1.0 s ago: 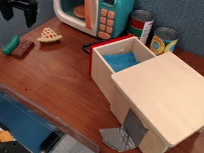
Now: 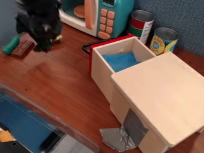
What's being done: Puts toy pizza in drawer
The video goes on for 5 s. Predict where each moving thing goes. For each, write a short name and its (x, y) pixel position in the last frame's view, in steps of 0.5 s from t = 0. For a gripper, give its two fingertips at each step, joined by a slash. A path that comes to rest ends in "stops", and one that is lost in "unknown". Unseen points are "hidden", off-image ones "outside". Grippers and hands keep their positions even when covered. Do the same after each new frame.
toy lattice pizza slice: (49, 36) (49, 36) (49, 36) (49, 36) (50, 32) (50, 23) (51, 14) (79, 23) (106, 32) (122, 43) (126, 52)
black robot gripper: (25, 33)/(43, 48) (34, 34)/(50, 48) (43, 34)/(56, 47) (48, 31)/(60, 43) (49, 27)/(59, 36) (50, 18)/(59, 24) (50, 10)/(59, 12) (78, 18)/(87, 21) (106, 27)/(114, 29) (123, 38)/(130, 39) (112, 36)/(124, 41)

